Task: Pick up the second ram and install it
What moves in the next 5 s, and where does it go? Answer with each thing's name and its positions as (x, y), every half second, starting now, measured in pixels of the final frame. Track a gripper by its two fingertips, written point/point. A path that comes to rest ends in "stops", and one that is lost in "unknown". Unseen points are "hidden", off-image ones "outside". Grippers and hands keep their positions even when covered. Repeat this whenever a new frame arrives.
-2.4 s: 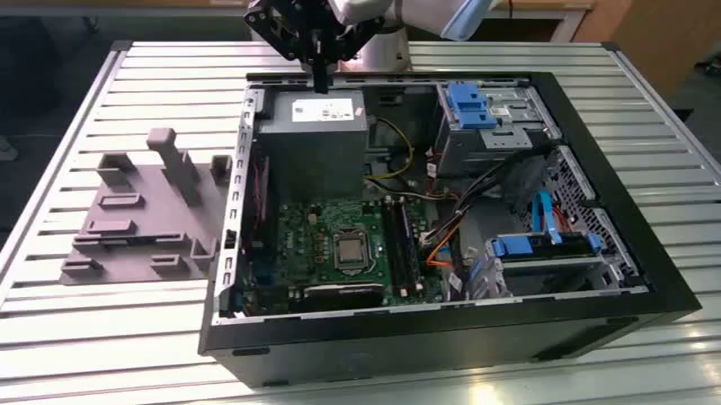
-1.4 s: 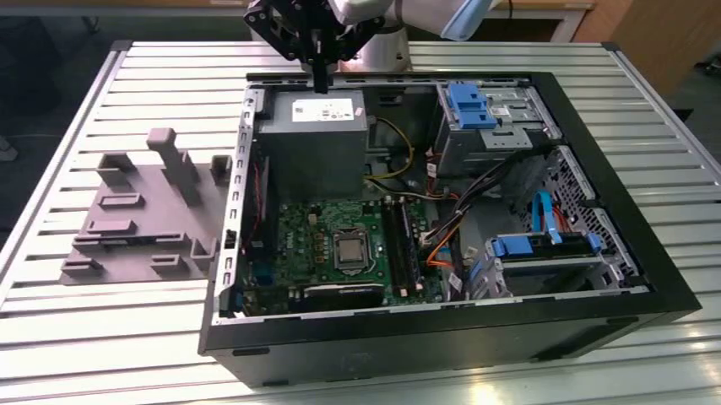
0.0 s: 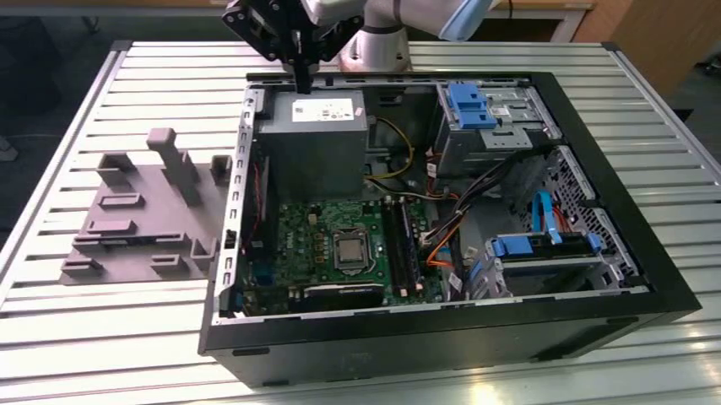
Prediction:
gripper: (308, 95)/(308, 95) (300, 95)/(300, 95) (291, 95)/(291, 95) (283, 95)/(282, 95) (271, 96)/(271, 96) (259, 96)/(259, 96) (247, 96)/(246, 96) (234, 97)/(233, 97) (221, 97)/(220, 97) (205, 98)/(204, 98) (185, 98)/(185, 98)

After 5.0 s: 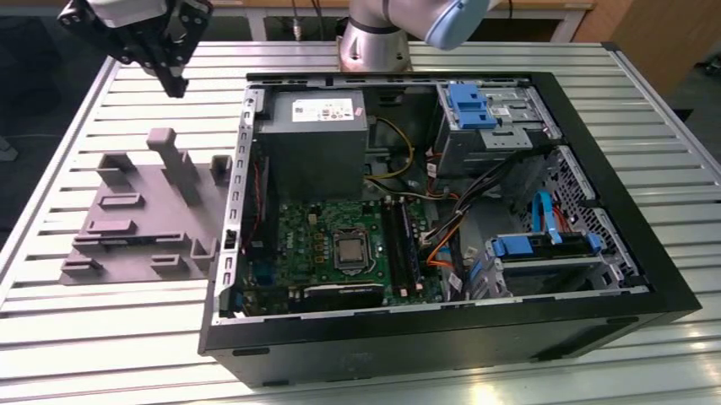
gripper: (185, 98)/(185, 98) (160, 100)/(160, 100) (145, 101)/(144, 101) (139, 106)/(139, 106) (133, 112)/(133, 112) (128, 118)/(128, 118) (124, 125)/(123, 125) (118, 131)/(117, 131) (112, 138)/(112, 138) (107, 144)/(106, 144) (103, 151)/(102, 151)

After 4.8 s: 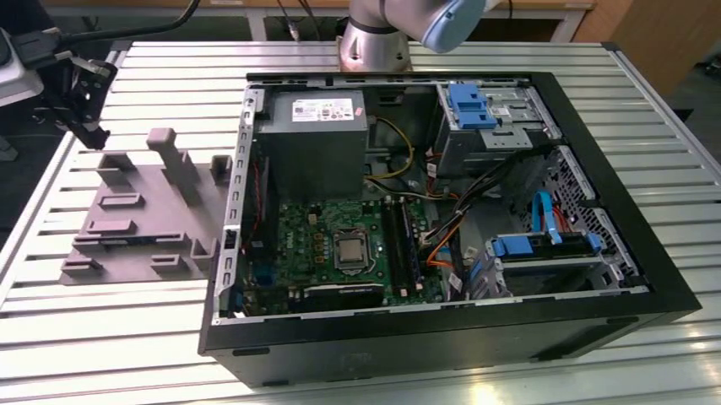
gripper: (104, 148)/(104, 148) (101, 155)/(100, 155) (100, 162)/(99, 162) (98, 170)/(97, 170) (96, 177)/(96, 177) stops

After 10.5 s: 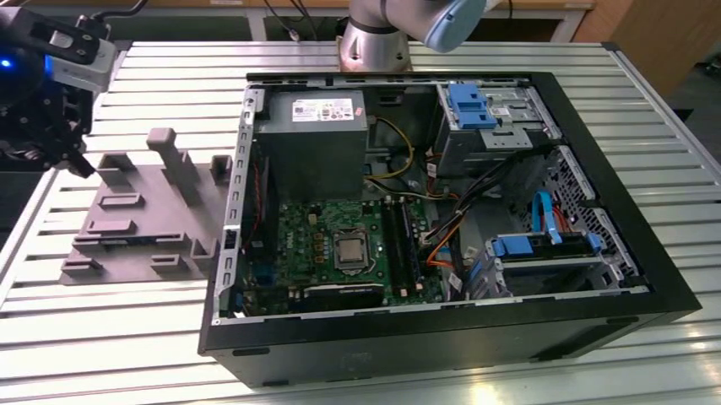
gripper: (88, 178)/(88, 178) (89, 179)/(88, 179) (89, 181)/(88, 181) (89, 182)/(88, 183) (87, 184)/(87, 185) (87, 185)/(87, 185) (89, 188)/(88, 188) (91, 191)/(90, 191) (93, 193)/(93, 194) (97, 197)/(97, 198) (99, 201)/(99, 201)

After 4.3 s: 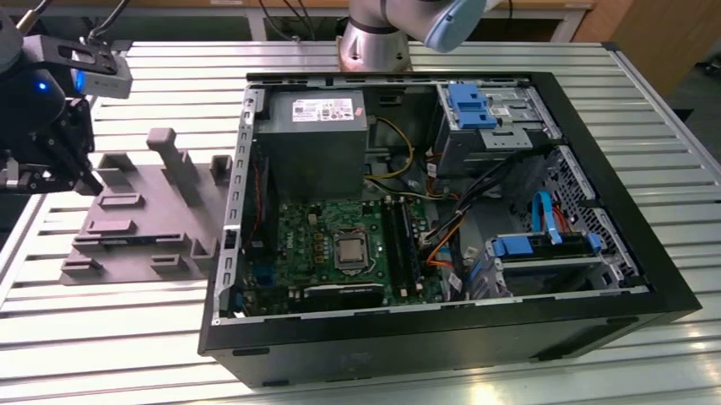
gripper: (95, 196)/(95, 196) (99, 200)/(98, 200) (101, 203)/(101, 203) (103, 206)/(103, 206) (105, 209)/(105, 210) (107, 213)/(106, 213) (108, 217)/(108, 217) (109, 222)/(109, 222) (112, 226)/(112, 226) (115, 229)/(115, 230) (116, 232)/(116, 233)

